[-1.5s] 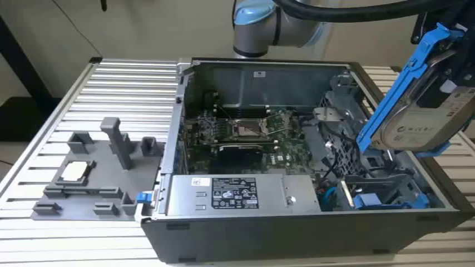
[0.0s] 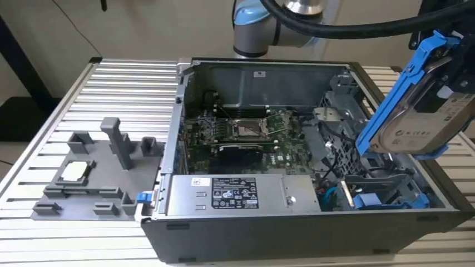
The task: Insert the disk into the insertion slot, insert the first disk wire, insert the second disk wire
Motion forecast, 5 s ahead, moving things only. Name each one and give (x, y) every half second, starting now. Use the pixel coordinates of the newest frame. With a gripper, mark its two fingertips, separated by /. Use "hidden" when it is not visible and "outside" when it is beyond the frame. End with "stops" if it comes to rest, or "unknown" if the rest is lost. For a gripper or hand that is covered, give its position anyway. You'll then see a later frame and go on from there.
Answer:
hard disk in blue caddy: (430, 102) (429, 105) (428, 109) (427, 112) (426, 116) (425, 120) (424, 125) (421, 129) (418, 134) (415, 138) (412, 142)
gripper: (411, 96)/(423, 109) (410, 99)/(422, 112) (410, 101)/(421, 114) (410, 104)/(421, 117) (410, 107)/(422, 120) (411, 111)/(422, 124) (409, 115)/(420, 129) (407, 119)/(418, 132) (403, 124)/(414, 138) (400, 129)/(411, 142) (399, 133)/(409, 146)

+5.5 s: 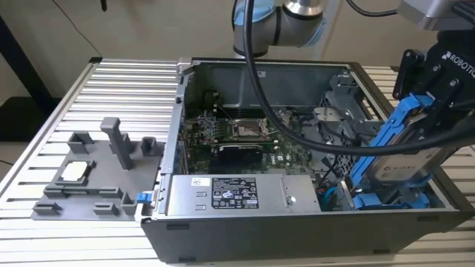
hard disk in blue caddy: (410, 146) (408, 149) (406, 152) (404, 154) (403, 157) (401, 159) (399, 162) (397, 164) (396, 165) (395, 165) (390, 170)
gripper: (397, 136)/(407, 150) (395, 138)/(405, 152) (393, 142)/(403, 155) (393, 144)/(402, 157) (390, 146)/(399, 160) (388, 148)/(397, 161) (386, 151)/(395, 164) (384, 153)/(392, 166) (381, 153)/(389, 166) stops

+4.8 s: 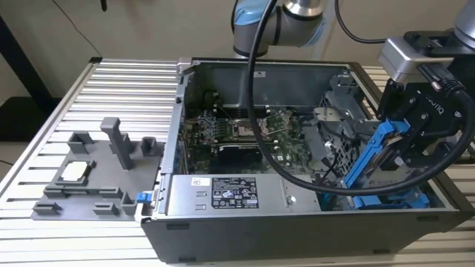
hard disk in blue caddy: (394, 165) (383, 179) (372, 193) (368, 199) stops
gripper: (380, 152)/(387, 165) (379, 151)/(388, 166) (379, 147)/(391, 168) (382, 145)/(395, 166) (381, 142)/(394, 163) (386, 139)/(399, 159) (390, 135)/(403, 154) (394, 131)/(408, 150) (398, 129)/(412, 148) (396, 131)/(410, 149) (395, 134)/(410, 152)

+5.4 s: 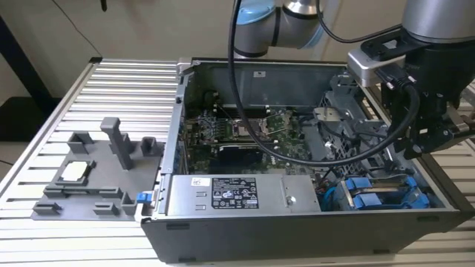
black disk wire: (369, 142) (369, 143) (370, 143) (370, 143) (371, 144) (371, 144) (372, 146) (374, 147) stops
gripper: (395, 136)/(411, 154) (395, 136)/(411, 154) (396, 137)/(409, 153) (400, 143)/(404, 148) (400, 143)/(404, 148) (400, 144)/(404, 149) (402, 148)/(406, 152) (404, 152)/(408, 157) (406, 155)/(410, 160) stops

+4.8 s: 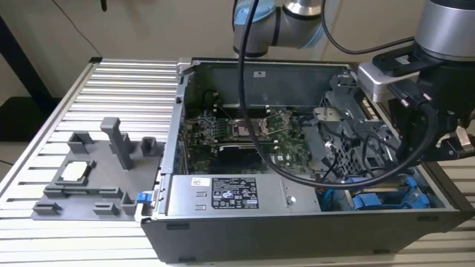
gripper: (405, 157)/(409, 162) (404, 158)/(408, 163) (403, 160)/(407, 165) (402, 161)/(406, 166) (400, 162)/(404, 167) stops

